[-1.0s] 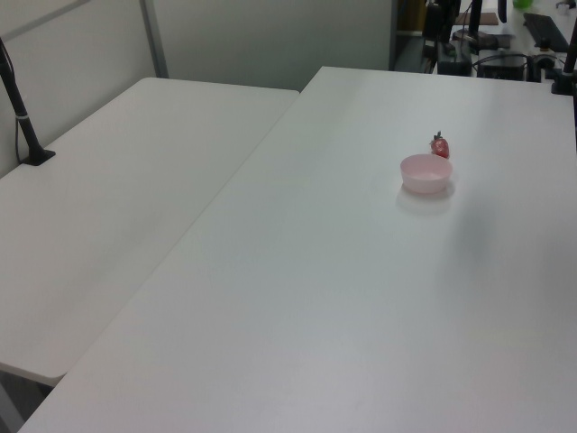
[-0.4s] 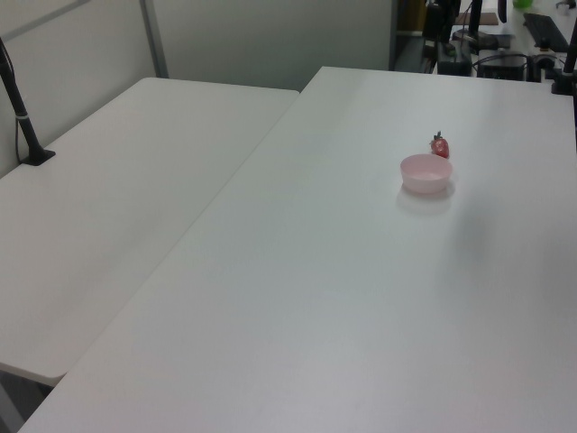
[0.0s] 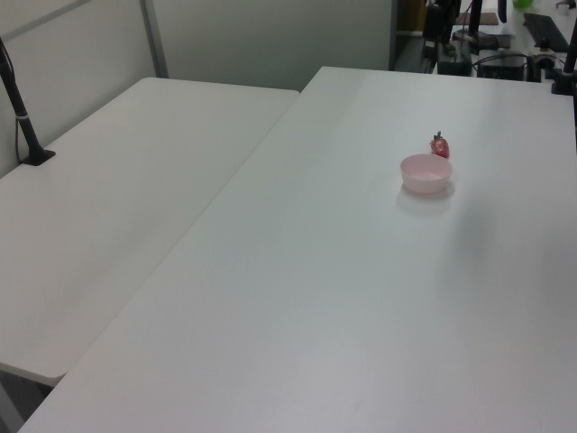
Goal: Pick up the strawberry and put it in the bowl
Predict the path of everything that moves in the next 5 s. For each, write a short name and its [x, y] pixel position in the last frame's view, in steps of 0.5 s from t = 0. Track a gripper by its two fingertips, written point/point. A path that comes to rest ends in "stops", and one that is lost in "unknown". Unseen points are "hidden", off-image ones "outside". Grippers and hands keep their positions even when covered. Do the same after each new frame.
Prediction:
red strawberry: [439, 147] [439, 147] [439, 147] [439, 147] [443, 147] [444, 147] [442, 145] [435, 143] [427, 148] [425, 168] [424, 176]
gripper: [444, 44]/[430, 59] [469, 60]/[451, 74] [473, 94]/[445, 104] [466, 126]/[436, 133] [463, 138]/[434, 144] [453, 149]/[435, 153] [449, 149]/[435, 152] [437, 141]/[424, 144] [426, 147]/[414, 152] [434, 158]/[413, 168] [441, 143]/[411, 157]

